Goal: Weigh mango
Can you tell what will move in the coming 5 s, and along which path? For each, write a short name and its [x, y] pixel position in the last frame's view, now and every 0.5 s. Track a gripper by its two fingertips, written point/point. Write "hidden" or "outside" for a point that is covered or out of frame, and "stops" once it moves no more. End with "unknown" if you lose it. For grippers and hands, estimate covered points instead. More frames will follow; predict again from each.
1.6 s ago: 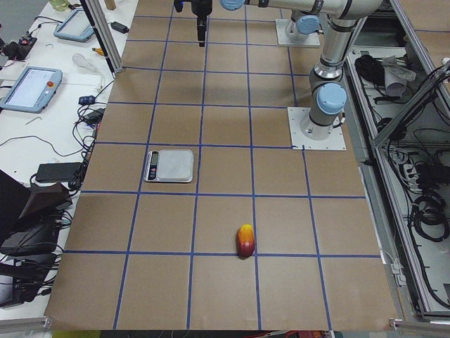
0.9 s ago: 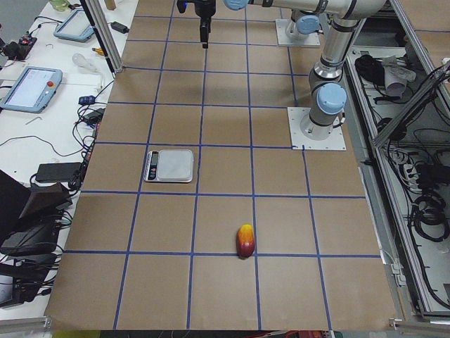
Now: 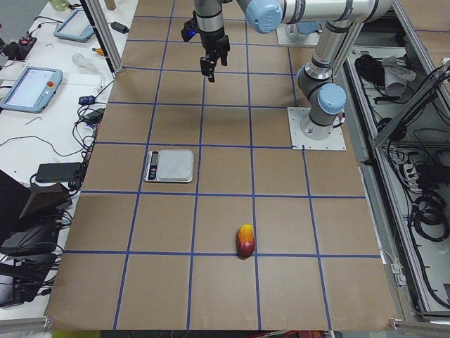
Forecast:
red and yellow mango: [245, 241] [245, 241] [245, 241] [245, 241] [245, 241] [245, 241] [245, 241] [245, 241] [245, 241] [227, 225] [198, 199]
robot's left gripper: [213, 84]/[225, 69] [220, 128]/[237, 112] [224, 178]/[246, 166] [229, 212]/[253, 205] [235, 237]/[258, 233] [238, 244]/[261, 242] [237, 244]/[259, 242] [235, 244]/[257, 243] [237, 245]/[253, 244] [225, 240]/[241, 239] [187, 212]/[204, 212]

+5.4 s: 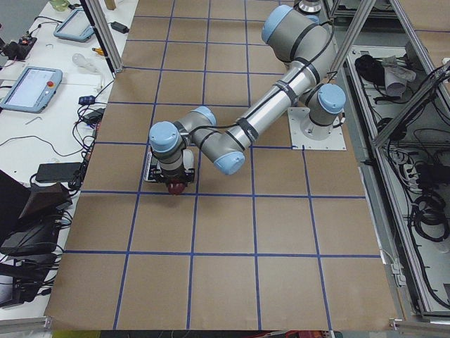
red and yellow mango: [176, 180] [174, 170] [171, 159] stops
robot's left gripper: [170, 184]/[186, 184] [162, 162]/[178, 161] [165, 163]/[180, 162] [166, 164]/[181, 163] [162, 159]/[183, 158] [175, 138]/[197, 132] [199, 111]/[219, 98] [217, 96]/[229, 78] [216, 72]/[221, 56] [213, 56]/[215, 41] [207, 52]/[209, 37]

